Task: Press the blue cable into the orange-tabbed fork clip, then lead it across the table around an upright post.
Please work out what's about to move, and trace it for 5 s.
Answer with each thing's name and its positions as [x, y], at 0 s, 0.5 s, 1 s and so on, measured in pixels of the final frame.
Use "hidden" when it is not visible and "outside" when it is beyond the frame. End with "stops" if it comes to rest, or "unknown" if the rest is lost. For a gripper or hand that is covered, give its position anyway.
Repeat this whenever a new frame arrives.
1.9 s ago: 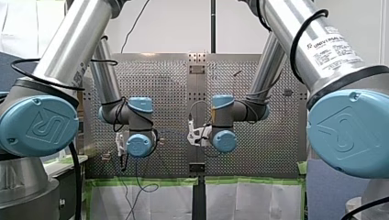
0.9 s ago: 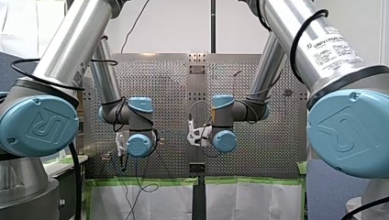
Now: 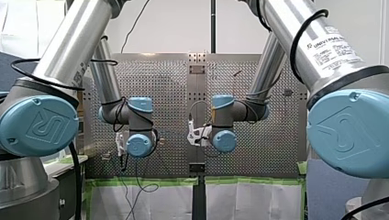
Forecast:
blue cable: [156, 150] [156, 150] [155, 153] [153, 153] [151, 153] [150, 150] [150, 150] [147, 154] [143, 156] [141, 160] [141, 159]
robot's left gripper: [153, 134] [153, 134] [150, 145] [150, 145] [150, 145] [152, 141] [151, 138] [146, 144] [139, 145] [133, 156] [138, 155]
robot's right gripper: [209, 130] [209, 130] [208, 130] [207, 130] [195, 135] [192, 128] [187, 127] [188, 140] [190, 144] [190, 151] [193, 146]

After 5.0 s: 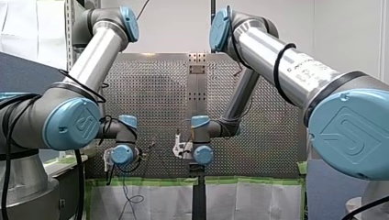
blue cable: [141, 159] [140, 158] [140, 158] [141, 159] [142, 160] [142, 159] [143, 158] [143, 156] [144, 154] stops
robot's left gripper: [138, 155] [134, 151] [136, 151] [137, 154] [138, 154] [140, 153] [140, 153] [141, 151] [142, 148] [141, 145] [135, 142]
robot's right gripper: [193, 146] [199, 150] [199, 150] [203, 151] [203, 152] [202, 151] [203, 150] [205, 149] [209, 146] stops

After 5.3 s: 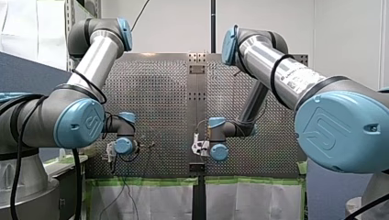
robot's left gripper: [137, 146] [136, 155] [137, 159] [141, 151] [143, 151] [144, 151] [145, 151] [149, 151] [154, 145] [156, 149] [158, 148]

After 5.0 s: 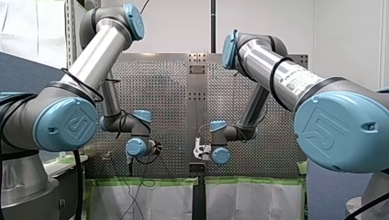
robot's left gripper: [158, 148] [160, 146] [159, 151] [159, 149] [159, 149] [158, 147] [159, 147] [165, 144] [172, 134] [173, 117] [174, 115]
robot's right gripper: [211, 150] [211, 150] [212, 150] [212, 150] [211, 150] [211, 150] [212, 150] [212, 147] [211, 135] [211, 121] [210, 104]

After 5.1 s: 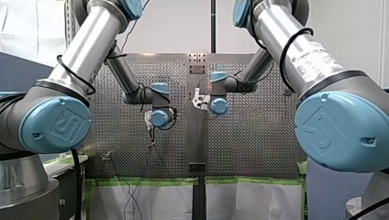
blue cable: [152, 146] [152, 144] [153, 141] [155, 140] [155, 139] [156, 138] stops
robot's left gripper: [174, 113] [173, 106] [176, 100] [180, 95] [182, 92] [183, 85] [183, 80] [183, 79] [185, 75] [187, 72] [189, 69]
robot's right gripper: [210, 101] [209, 91] [211, 83] [214, 78] [215, 73] [215, 68] [217, 62] [220, 61] [223, 59] [225, 55] [228, 55]

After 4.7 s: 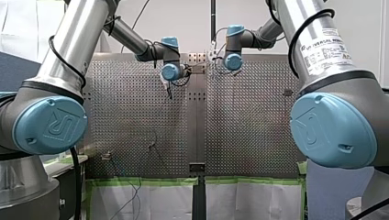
blue cable: [156, 137] [159, 136] [161, 135] [162, 133] [164, 131] [165, 129] stops
robot's left gripper: [188, 70] [190, 67] [192, 62] [195, 58] [196, 53] [202, 54] [205, 55] [212, 66] [213, 69] [216, 71] [217, 82]
robot's right gripper: [226, 55] [229, 55] [233, 55] [238, 52] [242, 52] [247, 54] [254, 55] [260, 61] [261, 75] [261, 82] [262, 94]

